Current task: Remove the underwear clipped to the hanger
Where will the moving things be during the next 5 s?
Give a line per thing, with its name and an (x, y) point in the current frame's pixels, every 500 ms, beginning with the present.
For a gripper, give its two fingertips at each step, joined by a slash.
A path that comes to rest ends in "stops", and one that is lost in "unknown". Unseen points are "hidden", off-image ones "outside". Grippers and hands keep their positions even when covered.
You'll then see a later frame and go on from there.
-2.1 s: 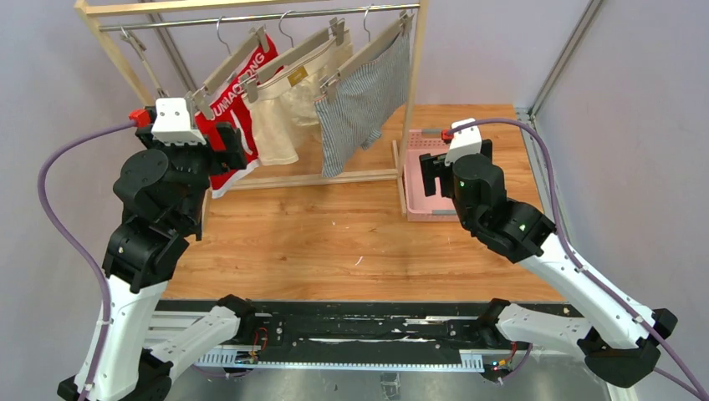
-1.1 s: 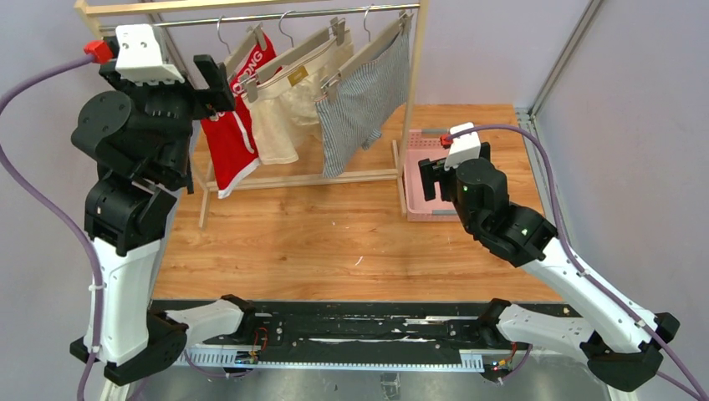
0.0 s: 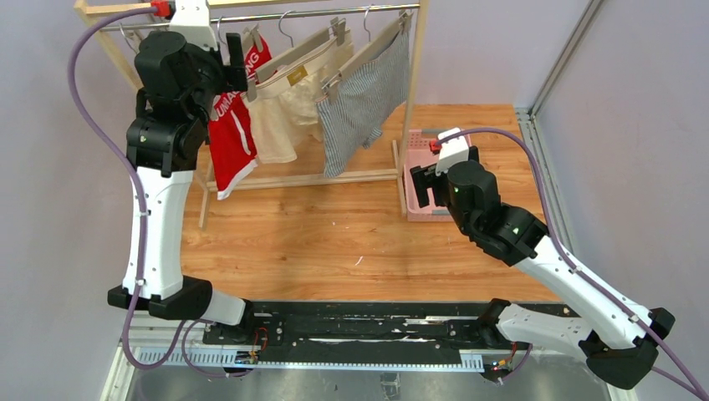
red underwear: (236, 115) (245, 103) (245, 104) (243, 97) (243, 91) (239, 91) (244, 84) (242, 76) (245, 69) (229, 77) (245, 145)
wooden clip hanger: (229, 66) (233, 63) (233, 63) (231, 61) (226, 60) (221, 62) (219, 62) (219, 58) (221, 53) (208, 59) (232, 115)
cream underwear: (295, 97) (302, 90) (296, 94) (294, 98) (300, 101) (302, 105) (306, 108) (305, 108) (303, 102) (303, 112) (304, 105)
robot's left gripper: (191, 59)/(237, 59) (200, 65)/(238, 65) (215, 64)/(229, 63) (226, 68)/(228, 68) (227, 61)/(229, 61) (220, 71)/(221, 71) (221, 74)/(222, 74) (221, 62)/(222, 62) (220, 64)/(221, 64) (207, 75)/(208, 75) (227, 129)/(229, 129)
robot's right gripper: (420, 178)/(454, 166) (419, 181)/(453, 169) (419, 182)/(453, 169) (420, 183)/(454, 171) (419, 185)/(452, 172) (415, 186)/(448, 172) (413, 186)/(445, 173) (408, 190)/(439, 175) (400, 195)/(428, 179) (394, 195)/(421, 178) (393, 189)/(421, 172)

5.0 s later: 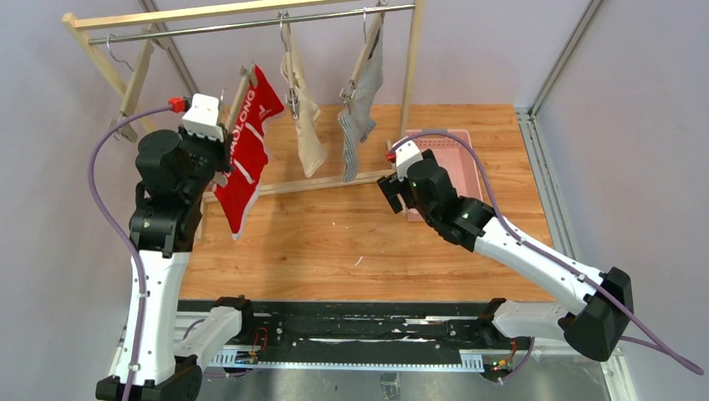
red underwear: (246, 150) (284, 234) (307, 235) (330, 237) (332, 240) (328, 241) (308, 257) (294, 258) (307, 253) (328, 245) (347, 241)
wooden clip hanger: (234, 119) (283, 197) (307, 201) (331, 204) (332, 205) (331, 205) (332, 204) (334, 193) (344, 181) (365, 170) (376, 160)
robot's left gripper: (229, 133)/(231, 133) (280, 206)/(281, 207) (307, 223)/(308, 224) (316, 213)/(316, 214) (316, 214)/(317, 215) (318, 214)/(318, 215) (318, 215)/(318, 216) (322, 203)/(322, 204) (325, 191)/(326, 192) (353, 178)/(353, 179) (367, 175)/(367, 176)
robot's right gripper: (392, 188)/(421, 171) (388, 170)/(418, 150) (382, 183)/(393, 159) (381, 200)/(387, 175) (372, 202)/(377, 180) (369, 199)/(372, 178) (370, 191)/(371, 187) (379, 186)/(391, 167) (403, 175)/(422, 160) (375, 188)/(387, 169) (375, 171)/(386, 150)

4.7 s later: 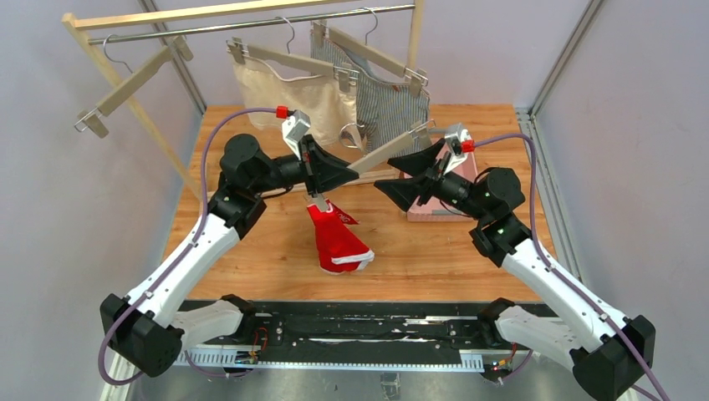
red underwear: (337, 238) (355, 243) (360, 248) (361, 245) (364, 241) (367, 239) (369, 241) (370, 246) stops
wooden clip hanger: (371, 161) (380, 159) (384, 161) (383, 153) (384, 150) (389, 153) (395, 153) (400, 153) (399, 153) (393, 154) (391, 155)
robot's left gripper: (358, 173)/(358, 174) (371, 174)/(372, 174) (375, 176)/(375, 177) (372, 173)/(372, 174) (373, 171)/(374, 176) (361, 172)/(367, 194) (358, 174)/(366, 198) (362, 178)/(368, 193) (365, 177)/(369, 195) (371, 171)/(374, 187) (373, 184)/(373, 185)
robot's right gripper: (375, 181)/(387, 160) (374, 166)/(386, 144) (375, 159)/(384, 142) (371, 150)/(377, 137) (375, 148)/(376, 146) (381, 144)/(382, 142) (385, 147)/(386, 145) (389, 151)/(390, 148) (387, 150)/(387, 147) (382, 151)/(382, 148) (379, 154)/(380, 151)

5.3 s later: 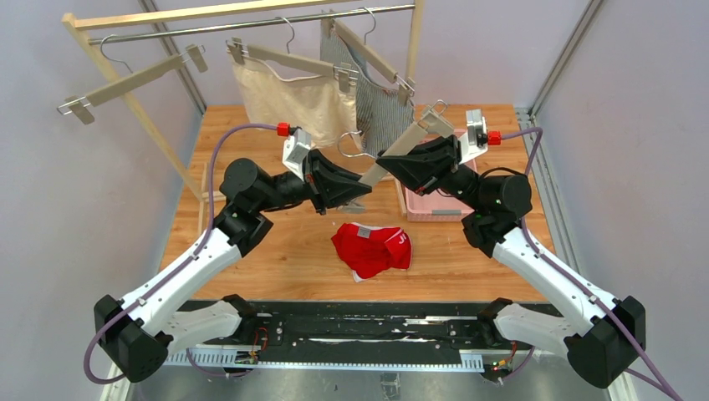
red underwear: (371, 249) (371, 249) (371, 249) (371, 249) (371, 249) (371, 249) (370, 247) (393, 215) (434, 172) (445, 163) (443, 174)
wooden clip hanger: (390, 156) (376, 161) (339, 159) (280, 168) (259, 171) (237, 170) (221, 148) (214, 114) (211, 95) (207, 85) (200, 79)
robot's left gripper: (371, 185)/(372, 186) (358, 187)/(358, 188) (320, 181)/(321, 181) (264, 199)/(265, 199) (248, 194)/(249, 195) (234, 194)/(235, 194) (226, 168)/(227, 168) (207, 139)/(209, 139) (203, 114)/(204, 114) (206, 107)/(207, 107) (199, 107)/(201, 107)
robot's right gripper: (378, 155)/(379, 152) (371, 162)/(377, 140) (343, 203)/(355, 181) (372, 240)/(390, 219) (363, 254)/(378, 232) (360, 256)/(374, 237) (367, 251)/(367, 250) (384, 207)/(386, 206) (460, 159)/(461, 159) (442, 151)/(444, 151) (451, 161)/(452, 161)

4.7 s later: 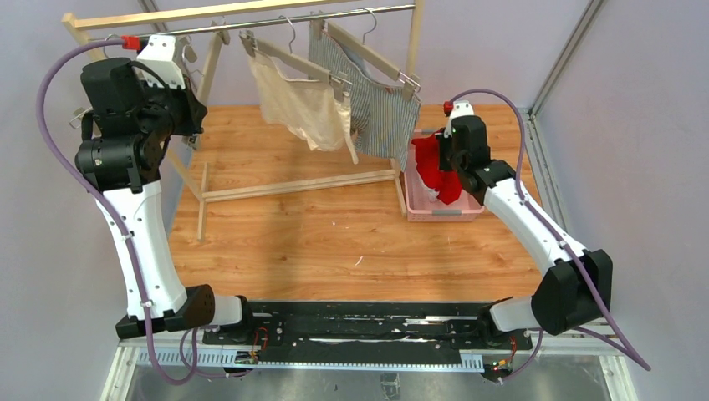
red underwear: (439, 168) (445, 178) (442, 186) stops
wooden clip hanger: (205, 82) (196, 76) (190, 66) (184, 68) (178, 79) (182, 74) (178, 77) (172, 79) (166, 80) (167, 80) (172, 78)
robot's left gripper: (203, 108)/(204, 108) (195, 100)/(197, 100) (190, 91)/(191, 91) (182, 88)/(189, 88) (145, 90)/(167, 88) (149, 79)/(176, 79) (234, 43)/(260, 48) (257, 47)/(281, 51) (270, 58)/(292, 63) (278, 68)/(282, 69) (280, 67)/(281, 67)
robot's right gripper: (443, 153)/(444, 153) (449, 167)/(450, 167) (444, 181)/(445, 181) (437, 183)/(450, 182) (438, 174)/(455, 173) (444, 161)/(463, 159) (437, 164)/(456, 161) (433, 166)/(453, 162) stops

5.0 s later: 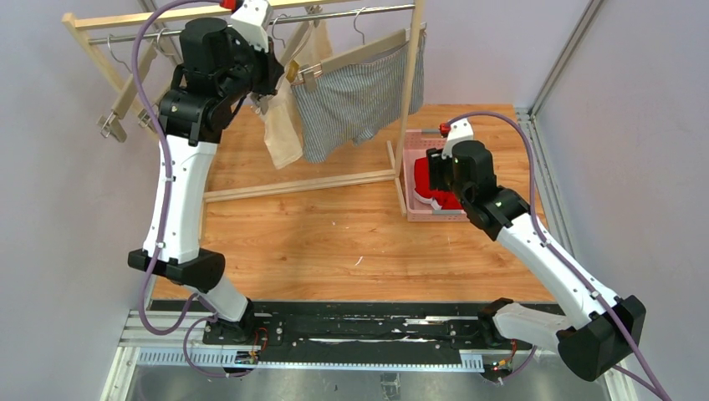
cream underwear: (294, 96) (289, 104) (280, 143) (285, 211) (323, 241) (333, 246) (333, 242) (310, 258) (298, 259) (312, 229) (323, 217)
wooden clip hanger: (285, 59) (275, 68) (278, 108) (292, 176) (319, 210) (330, 219) (331, 216) (332, 211) (334, 195) (339, 165) (350, 144)
robot's left gripper: (280, 67)/(281, 67) (267, 67)/(268, 67) (270, 121)/(271, 121) (283, 188)/(284, 188) (305, 224)/(306, 224) (313, 230)/(313, 230) (314, 222)/(314, 223) (314, 221)/(314, 222) (317, 209)/(317, 210) (323, 176)/(323, 177) (334, 161)/(334, 161)
robot's right gripper: (431, 168)/(450, 164) (428, 170)/(447, 166) (426, 171)/(446, 166) (407, 182)/(433, 173) (392, 177)/(413, 160) (383, 181)/(396, 160) (379, 205)/(387, 184) (379, 193)/(380, 191) (389, 187)/(399, 171) (412, 178)/(424, 169) (363, 185)/(370, 171)

